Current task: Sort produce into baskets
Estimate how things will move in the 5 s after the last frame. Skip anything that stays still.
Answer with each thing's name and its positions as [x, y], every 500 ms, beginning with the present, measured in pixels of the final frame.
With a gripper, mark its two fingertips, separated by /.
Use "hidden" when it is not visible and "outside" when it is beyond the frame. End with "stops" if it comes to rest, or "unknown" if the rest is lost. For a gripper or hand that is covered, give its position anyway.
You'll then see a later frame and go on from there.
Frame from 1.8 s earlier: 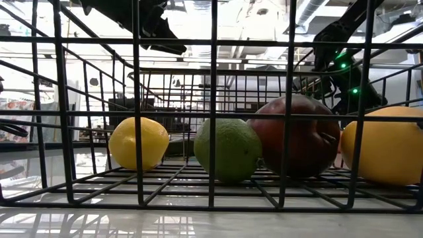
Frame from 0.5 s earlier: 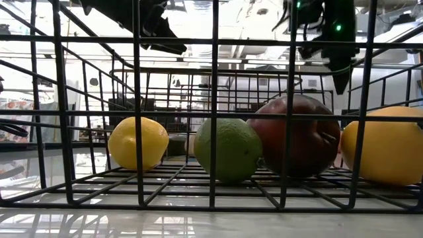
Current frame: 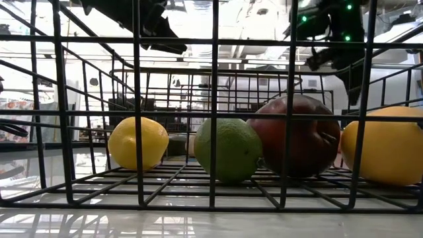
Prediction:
red tomato with green leaves: hidden hidden hidden [365, 119] [337, 58] [319, 17] [314, 53] [305, 115] [306, 128] stops
robot's left gripper: [182, 52]/[186, 49] [183, 51]/[186, 49] [183, 50]/[187, 48] [183, 51]/[186, 49] [182, 47]/[186, 46] [182, 47]/[186, 44] [181, 48]/[186, 46] [182, 48]/[186, 46] [177, 66]/[182, 61] [177, 101]/[180, 99] [167, 123]/[163, 126]
robot's right gripper: [356, 104]/[356, 100] [382, 124]/[379, 118] [386, 144]/[385, 137] [383, 140]/[382, 134] [329, 56]/[328, 74] outside/[311, 18] outside/[304, 37] [316, 2]/[296, 31] [295, 59]/[295, 72] [281, 55]/[282, 65] [280, 55]/[279, 66]

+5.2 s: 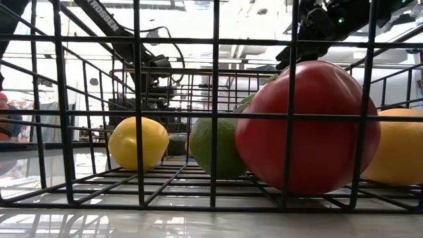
robot's left gripper: [167, 127]/[162, 131] [171, 117]/[171, 118] [168, 104]/[171, 104] [165, 107]/[169, 107] [164, 107]/[169, 107] [164, 107]/[169, 107] [164, 109]/[168, 109] [164, 108]/[168, 108] [164, 105]/[168, 104] stops
robot's right gripper: [278, 59]/[278, 69] [271, 86]/[274, 93] [267, 116]/[268, 122] [260, 129]/[261, 132] [253, 135]/[252, 137] [244, 140]/[245, 140] [249, 146]/[249, 146] [256, 133]/[257, 134] [261, 129]/[261, 132] [253, 136]/[254, 138] [251, 145]/[253, 144]

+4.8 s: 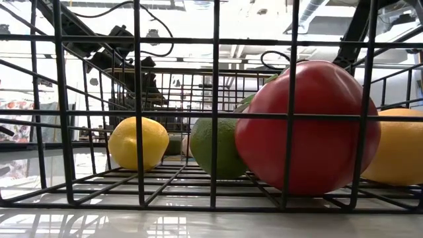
robot's left gripper: [163, 104]/[168, 104] [163, 104]/[168, 103] [163, 104]/[168, 104] [163, 105]/[168, 104] [166, 103]/[170, 101] [168, 100]/[172, 97] [169, 98]/[173, 95] [172, 92]/[176, 89] [172, 93]/[176, 90] [172, 93]/[175, 90] [170, 90]/[174, 87]
robot's right gripper: [248, 141]/[250, 141] [252, 146]/[253, 144] [253, 145]/[254, 144] [259, 108]/[260, 109] [260, 54]/[256, 60] [256, 59]/[255, 69] [281, 96]/[290, 100] [305, 119]/[320, 116] [320, 132]/[335, 125] [318, 136]/[336, 128] [321, 139]/[338, 131]

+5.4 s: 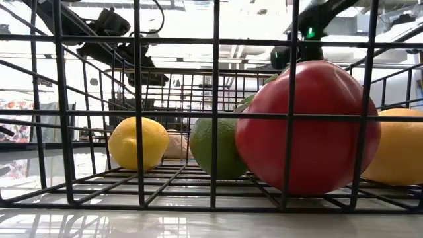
orange: hidden hidden hidden hidden hidden hidden hidden hidden hidden [320, 52] [303, 4]
robot's left gripper: [166, 84]/[169, 80] [168, 83]/[170, 79] [168, 83]/[170, 80] [167, 84]/[170, 81] [167, 85]/[169, 82] [166, 87]/[168, 83] [166, 87]/[168, 83] [166, 87]/[168, 83] [166, 87]/[168, 83] [167, 83]/[170, 80] [172, 75]/[176, 70]
robot's right gripper: [315, 117]/[332, 113] [311, 123]/[331, 117] [319, 141]/[338, 137] [322, 122]/[337, 117] [351, 128]/[360, 120] [361, 129]/[365, 122] [375, 145]/[378, 136] [375, 145]/[376, 137] [349, 112]/[354, 111] [333, 52]/[327, 72] outside/[308, 28]

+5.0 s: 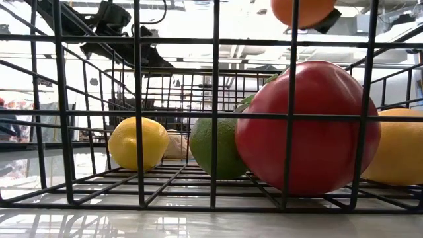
red tomato with green leaves: [307, 128] [307, 129] [211, 125] [165, 123] [165, 123] [165, 123] [165, 123] [165, 123] [165, 123] [165, 123] [174, 122]
orange: [303, 4] [338, 69] [343, 95] [291, 130] [291, 130] [291, 130] [291, 130] [291, 130] [291, 130] [291, 130] [303, 130]
robot's left gripper: [172, 75]/[176, 70] [174, 73]/[177, 68] [173, 73]/[177, 68] [166, 82]/[171, 78] [171, 98]/[177, 94] [167, 110]/[169, 112] [162, 118]/[155, 124] [173, 117]/[169, 120] [187, 130]/[185, 132] [188, 133]/[188, 135] [192, 133]/[191, 136]
robot's right gripper: outside/[308, 28] outside/[324, 43] [332, 24]/[314, 55] [319, 79]/[312, 95] [290, 73]/[293, 88] [285, 56]/[286, 73] [284, 49]/[284, 67] [284, 46]/[282, 64] stops

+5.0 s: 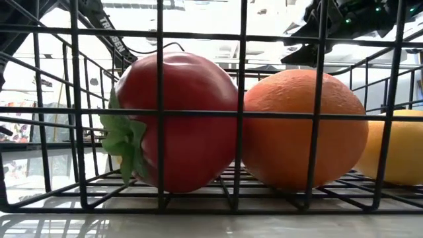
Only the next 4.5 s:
red tomato with green leaves: [174, 122] [180, 122] [186, 122] [191, 122] stops
orange: [303, 130] [308, 130] [313, 130] [317, 130] stops
robot's left gripper: [192, 133]/[191, 136] [193, 136]/[191, 139] [193, 141]/[190, 145] [192, 142]/[190, 145] [189, 141]/[187, 145] [178, 135]/[176, 137] [178, 107]/[177, 108] [188, 86]/[185, 82] [198, 75]/[192, 68] [207, 46]/[196, 33]

